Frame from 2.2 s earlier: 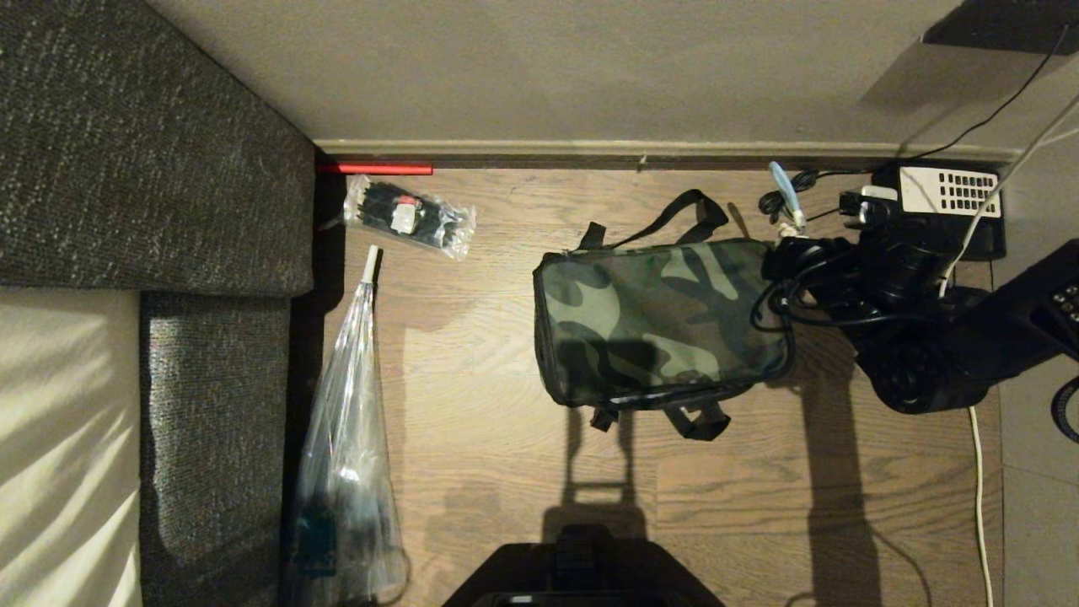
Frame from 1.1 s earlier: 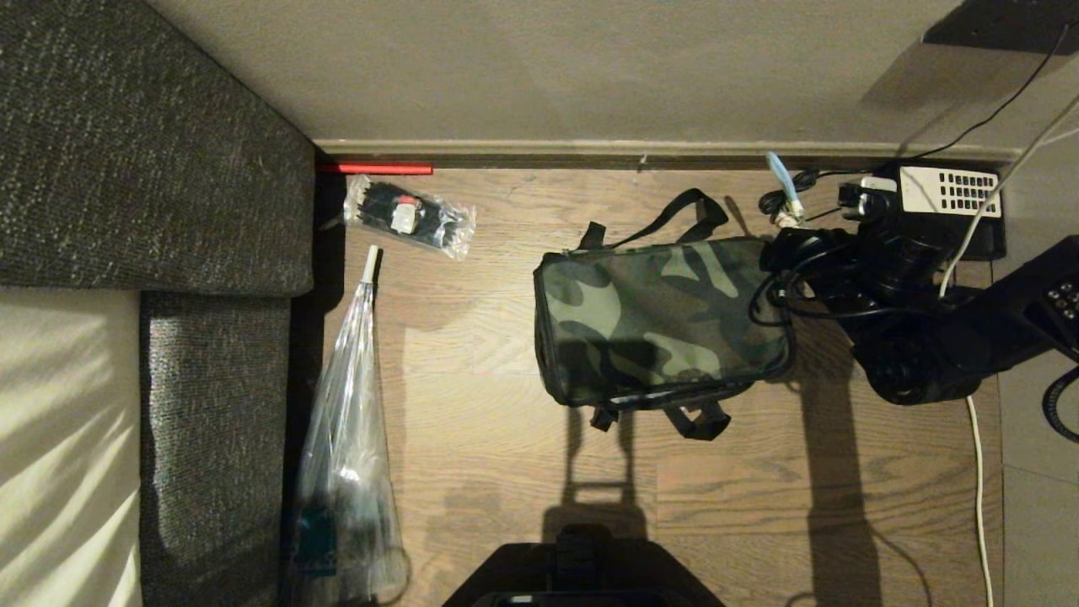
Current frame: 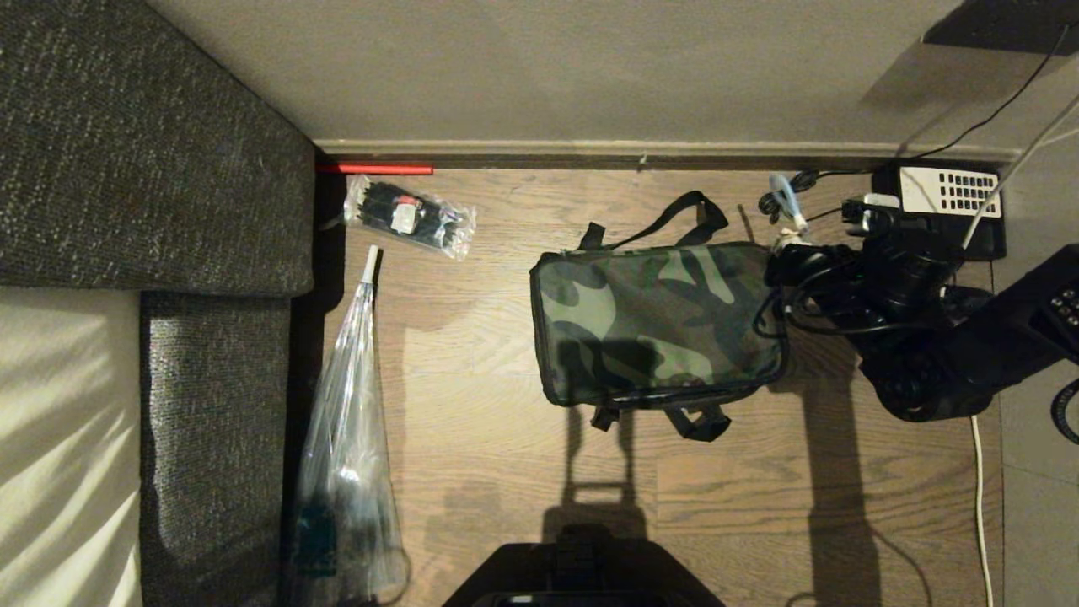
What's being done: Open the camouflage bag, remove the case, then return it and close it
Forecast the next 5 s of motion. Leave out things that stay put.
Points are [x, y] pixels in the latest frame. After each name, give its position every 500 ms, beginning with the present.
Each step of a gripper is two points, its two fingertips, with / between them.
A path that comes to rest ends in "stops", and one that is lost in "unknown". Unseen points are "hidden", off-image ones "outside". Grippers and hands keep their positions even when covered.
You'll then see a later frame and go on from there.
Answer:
robot's right gripper: [788, 233]/[790, 233] [824, 241]/[825, 241] [841, 255]/[843, 255] [820, 247]/[821, 247] [792, 249]/[828, 251] [778, 265]/[820, 282] [807, 271]/[843, 301] [818, 266]/[847, 310] [781, 275]/[810, 320] [763, 295]/[792, 341] [746, 309]/[774, 357]

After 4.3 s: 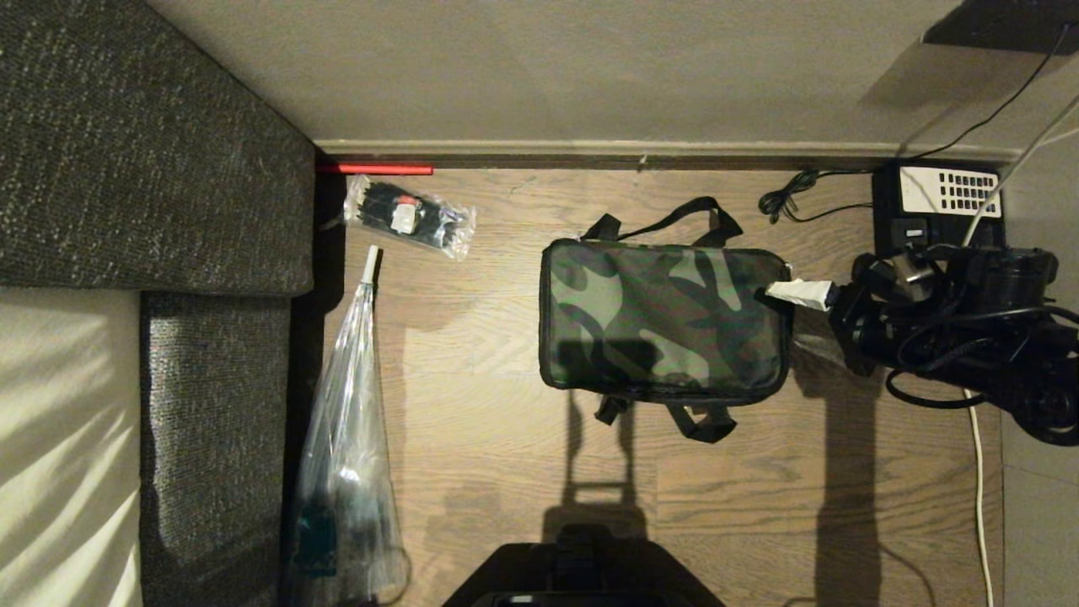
robot's right gripper: [769, 291]/[799, 336] [750, 309]/[779, 357] [741, 290]/[763, 348] [753, 262]/[766, 327] [781, 231]/[789, 300] [807, 206]/[802, 282] [799, 202]/[799, 275] [771, 260]/[789, 322] [743, 286]/[764, 343] [727, 292]/[745, 350] [747, 232]/[745, 304]

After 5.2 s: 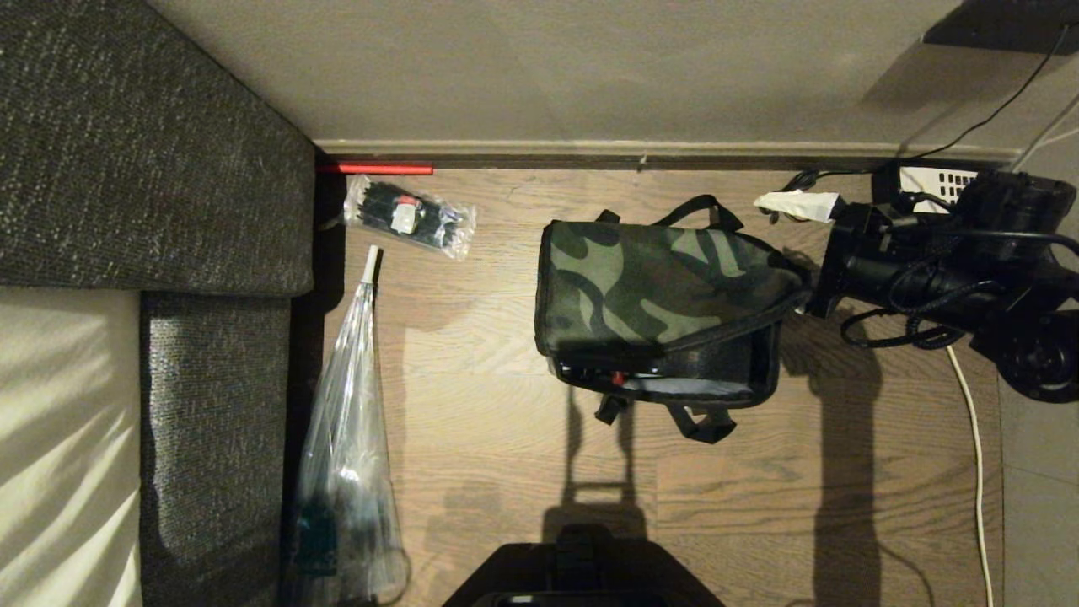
camouflage bag with red lining: [666, 310] [675, 263] [676, 248] stops
robot's right gripper: [757, 201]/[750, 277] [784, 126]/[769, 209] [786, 164]/[780, 232] [809, 298]/[812, 302] [956, 436]/[958, 436] outside outside outside stops

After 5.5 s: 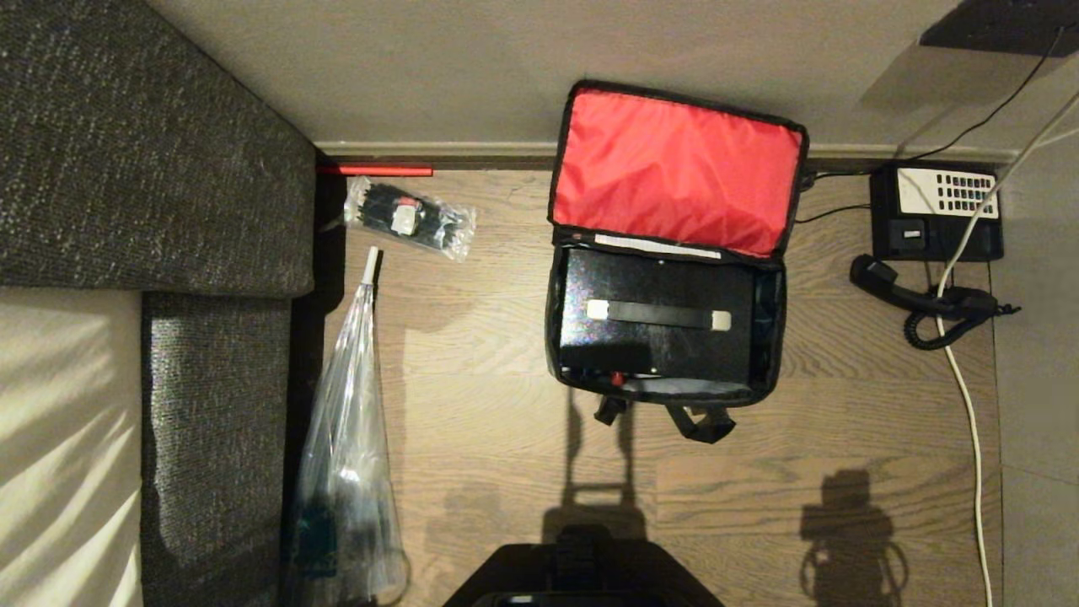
camouflage bag with red lining: [674, 248] [674, 248] [671, 253] [668, 259] [656, 282] [647, 308] [642, 319] stops
black case with handle: [658, 320] [658, 320] [656, 323] [654, 326] [647, 341] [640, 360] [637, 368] stops
robot's right gripper: outside outside outside outside outside outside outside outside outside outside [768, 354]/[788, 342]

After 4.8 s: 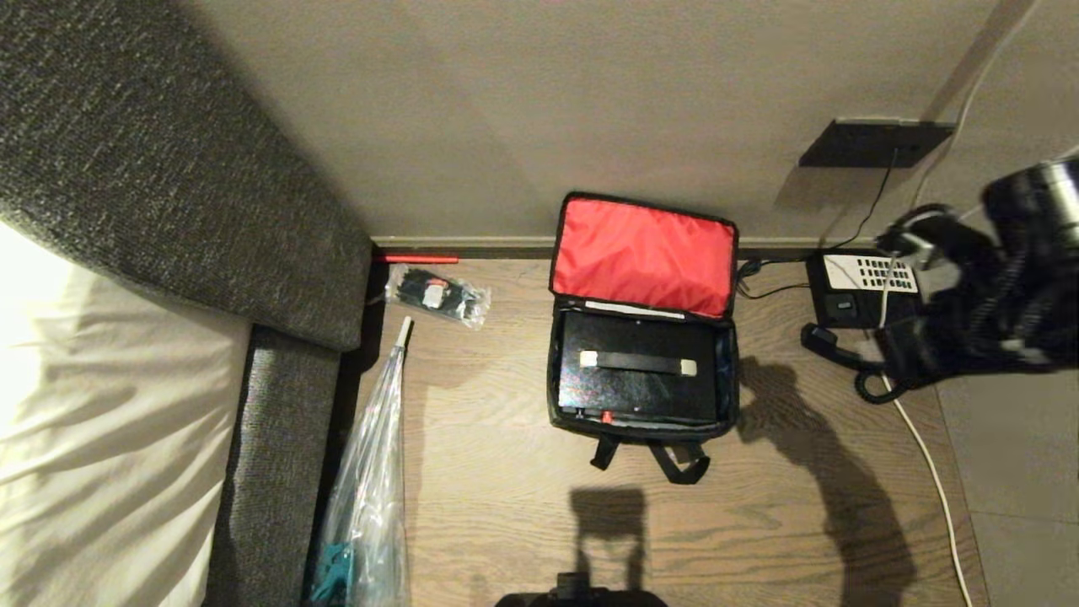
robot's right gripper: [865, 350]/[868, 349] [706, 385]/[739, 355] [684, 411]/[714, 358] [652, 395]/[676, 341] [642, 388]/[658, 335] [643, 379]/[653, 327] [641, 371]/[652, 321] [641, 363]/[653, 314] [643, 360]/[656, 311] [647, 354]/[653, 334] [648, 351]/[650, 345]

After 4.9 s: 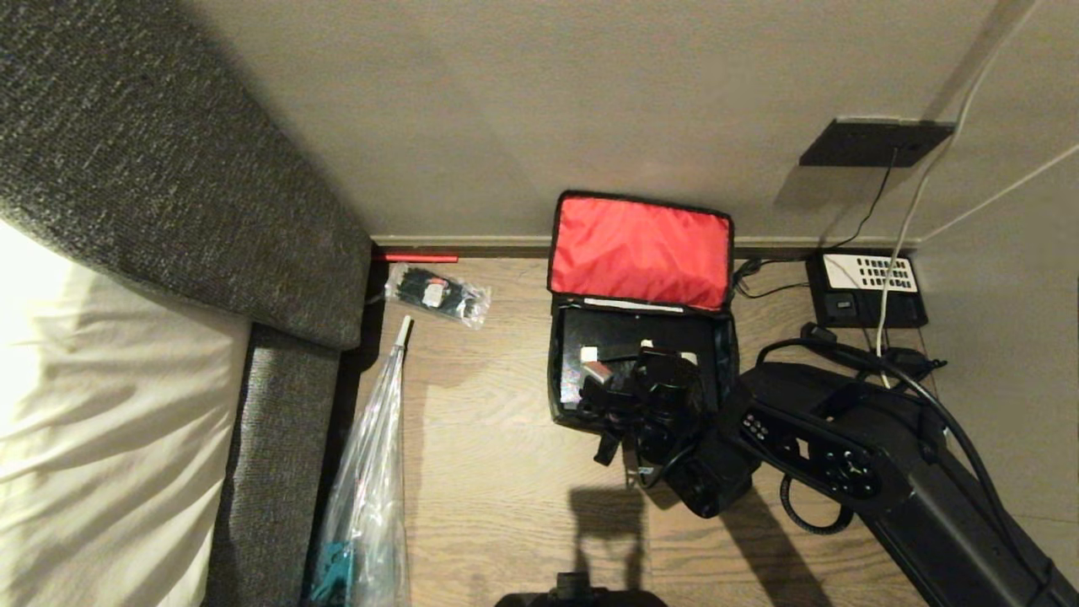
robot's right gripper: [648, 350]/[650, 345] [647, 354]/[648, 349] [650, 361]/[653, 347] [646, 367]/[654, 335] [641, 359]/[653, 324] [644, 359]/[650, 339] [648, 349]/[650, 344] [654, 337]/[656, 331] [648, 323]/[649, 321] [648, 317]/[648, 316] [674, 326]/[675, 325]

